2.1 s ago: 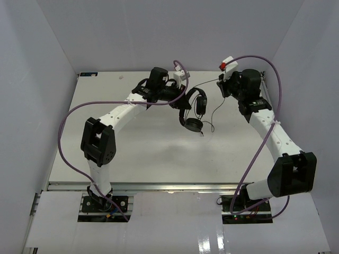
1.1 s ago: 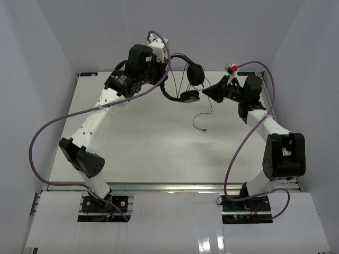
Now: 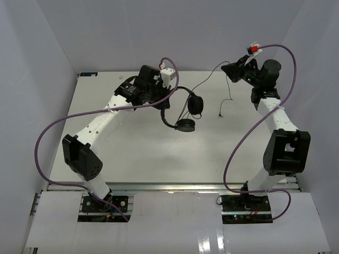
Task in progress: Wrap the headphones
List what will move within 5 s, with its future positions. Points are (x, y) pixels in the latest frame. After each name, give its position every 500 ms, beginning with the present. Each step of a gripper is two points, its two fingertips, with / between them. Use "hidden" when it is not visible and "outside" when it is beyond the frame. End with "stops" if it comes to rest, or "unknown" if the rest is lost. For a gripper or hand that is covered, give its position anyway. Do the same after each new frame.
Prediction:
black wired headphones: (183, 109) (183, 87) (181, 64) (173, 54) (166, 59) (164, 100) (175, 108) (184, 110) (186, 97) (168, 70) (154, 59)
robot's left gripper: (169, 107)/(169, 107) (168, 84)/(168, 84) (165, 60)/(165, 60) (154, 51)/(154, 51) (143, 60)/(143, 60) (151, 100)/(151, 100) (168, 118)/(168, 118) (173, 113)/(173, 113) (179, 99)/(179, 99) (170, 73)/(170, 73) (138, 62)/(138, 62)
robot's right gripper: (222, 66)/(222, 66) (213, 68)/(213, 68) (184, 97)/(184, 97) (171, 119)/(171, 119) (166, 122)/(166, 122) (182, 103)/(182, 103) (188, 93)/(188, 93) (197, 92)/(197, 92) (184, 103)/(185, 102) (171, 111)/(171, 111) (173, 116)/(173, 116)

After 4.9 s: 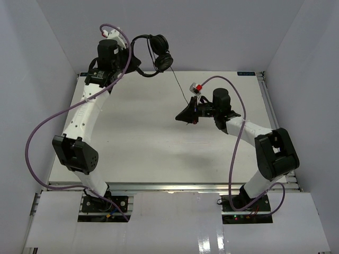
black wired headphones: (153, 56) (157, 71) (162, 89) (170, 117) (177, 124) (183, 121) (182, 112) (173, 111) (167, 113) (164, 112) (164, 112)
robot's left gripper: (140, 62)/(140, 62) (141, 83)/(141, 83) (150, 98)/(150, 98) (160, 121)/(160, 121) (170, 127)/(170, 127) (179, 123)/(179, 123) (176, 111)/(176, 111) (165, 112)/(165, 112) (153, 117)/(153, 117) (147, 112)/(152, 112) (146, 105)/(158, 105)
robot's right gripper: (175, 118)/(175, 118) (161, 123)/(161, 123) (170, 122)/(170, 122) (186, 102)/(186, 102) (185, 101)/(185, 101) (191, 94)/(191, 94) (197, 91)/(197, 91) (179, 107)/(179, 107) (174, 116)/(174, 116) (178, 117)/(179, 116) (180, 116)/(187, 113)

